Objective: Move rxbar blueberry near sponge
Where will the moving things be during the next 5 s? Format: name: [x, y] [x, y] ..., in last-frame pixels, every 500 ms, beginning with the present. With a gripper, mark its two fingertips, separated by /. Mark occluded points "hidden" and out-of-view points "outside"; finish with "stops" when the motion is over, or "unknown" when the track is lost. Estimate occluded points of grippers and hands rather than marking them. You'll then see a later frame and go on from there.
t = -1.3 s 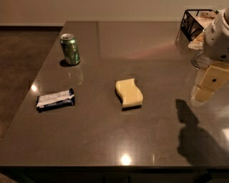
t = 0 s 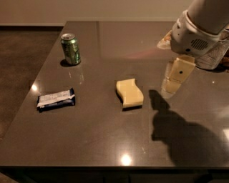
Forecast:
blue and white rxbar: [56, 100] [56, 100] [56, 100] [56, 100] [56, 100] [56, 101] [56, 102] [55, 104] [63, 100] [76, 93] [90, 87]
robot gripper: [166, 96]/[159, 45] [135, 94]/[126, 47] [103, 96]/[96, 49] [84, 106]/[79, 59] [71, 117]/[67, 70] [64, 123]/[61, 77] [59, 120]/[57, 88] [55, 114]/[54, 100] [63, 107]/[62, 98] [75, 98]/[74, 90] [89, 91]/[88, 84]

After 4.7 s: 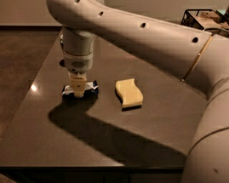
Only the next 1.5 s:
blue and white rxbar: [80, 90] [94, 86] [102, 86] [105, 87]
yellow sponge: [129, 94] [129, 94] [132, 95] [136, 95]
robot gripper: [79, 95]/[78, 87] [93, 91]/[92, 83] [100, 91]/[100, 83] [103, 92]/[103, 84]

